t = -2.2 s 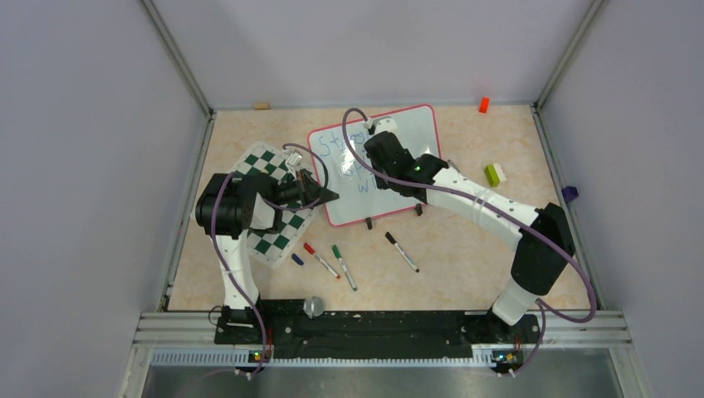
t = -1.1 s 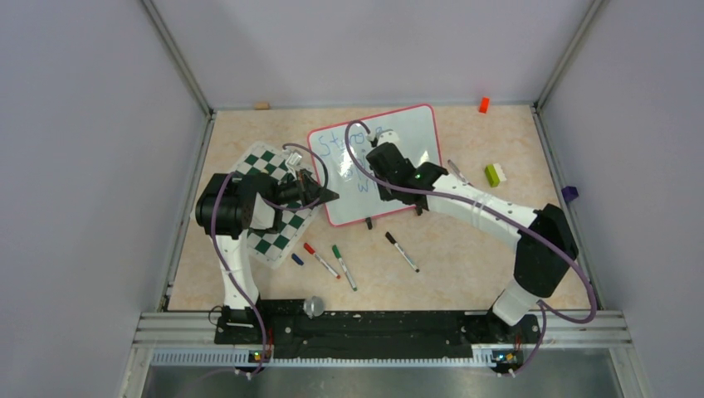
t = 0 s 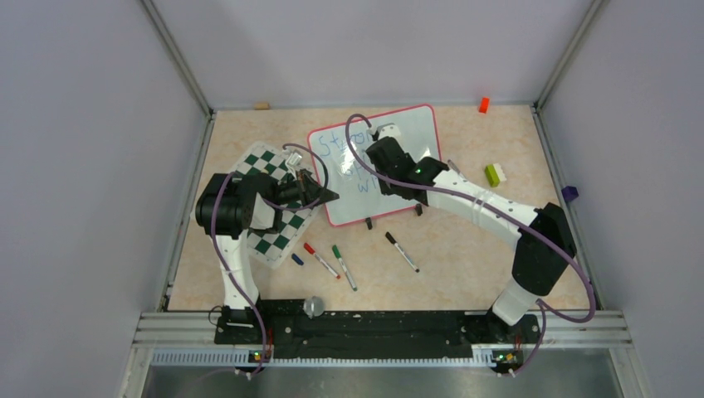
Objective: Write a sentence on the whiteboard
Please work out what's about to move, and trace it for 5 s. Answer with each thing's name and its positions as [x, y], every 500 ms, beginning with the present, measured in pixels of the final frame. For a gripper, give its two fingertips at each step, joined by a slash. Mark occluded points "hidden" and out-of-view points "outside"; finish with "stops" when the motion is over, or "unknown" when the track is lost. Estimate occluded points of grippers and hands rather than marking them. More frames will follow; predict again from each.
robot's right gripper: [388, 181]/[390, 181] [388, 173]/[390, 173] [389, 173]/[390, 173] [392, 183]/[393, 183] [394, 190]/[395, 190] [391, 181]/[392, 181] [392, 181]/[393, 180] [394, 179]/[395, 179] [395, 179]/[396, 179] [399, 186]/[400, 186] [403, 173]/[404, 172]

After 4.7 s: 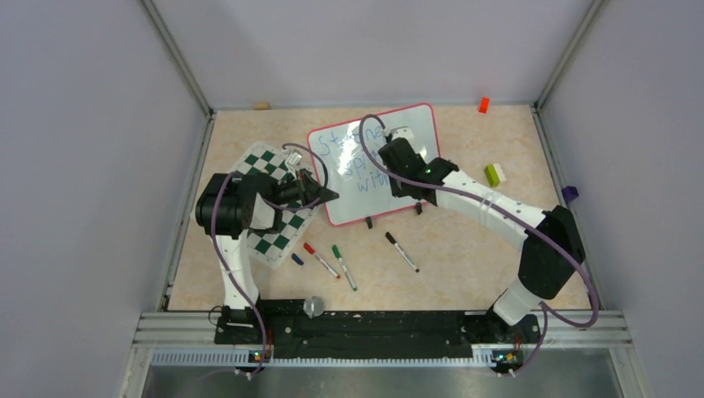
robot's right gripper: [400, 185]/[401, 184] [404, 170]/[405, 170] [403, 171]/[404, 170] [400, 175]/[401, 175] [399, 171]/[400, 171] [398, 172]/[400, 171] [398, 172]/[400, 172] [401, 173]/[403, 173] [402, 176]/[404, 176] stops

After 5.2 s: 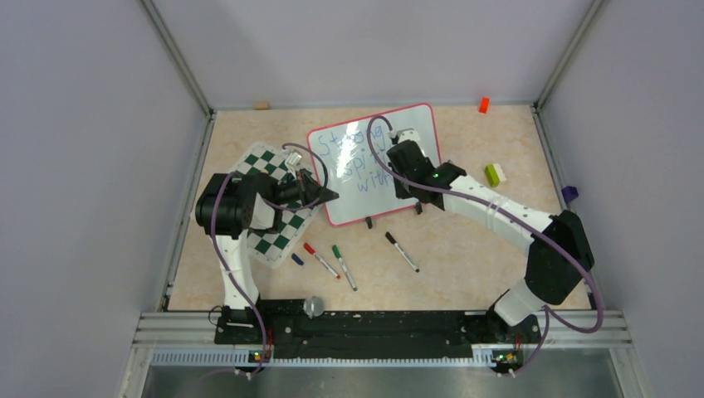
robot's right gripper: [402, 186]/[403, 186] [403, 186]/[404, 185] [409, 178]/[410, 178] [406, 177]/[407, 177] [404, 175]/[406, 175] [405, 179]/[406, 179] [403, 173]/[404, 173] [406, 171]/[407, 171] [409, 177]/[410, 177] [411, 182]/[413, 182] [410, 176]/[411, 175]

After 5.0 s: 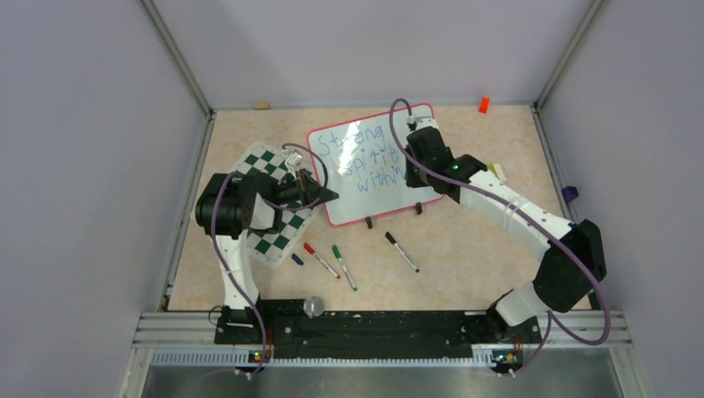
robot's right gripper: [409, 175]/[411, 175] [405, 173]/[406, 173] [404, 174]/[405, 174] [407, 184]/[408, 184] [411, 178]/[413, 178] [419, 180]/[421, 180] [415, 177]/[416, 177] [418, 174]/[419, 173] [427, 172]/[428, 172] [428, 172]/[430, 172] [433, 175]/[434, 175]

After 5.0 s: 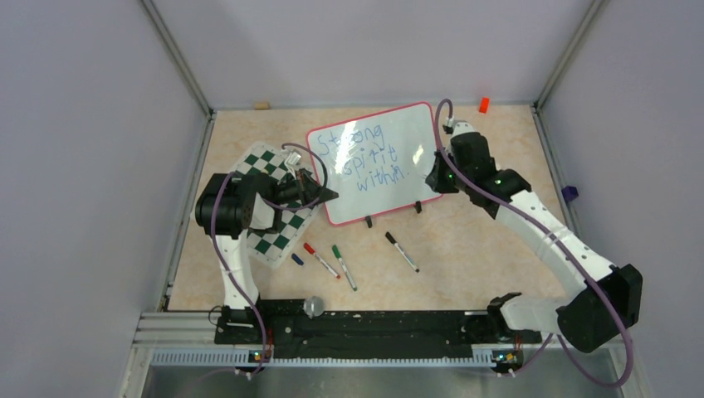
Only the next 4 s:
white marker with blue tip: [430, 178] [426, 179] [424, 179] [424, 179] [407, 197] [384, 222] [388, 250] [377, 247] [371, 261]
robot's right gripper: [430, 179]/[432, 179] [422, 181]/[423, 181] [423, 180]/[424, 179] [422, 179]/[423, 179] [413, 186]/[414, 186] [381, 221]/[382, 221] [385, 251]/[386, 251] [374, 245]/[377, 246] [373, 229]/[394, 234]

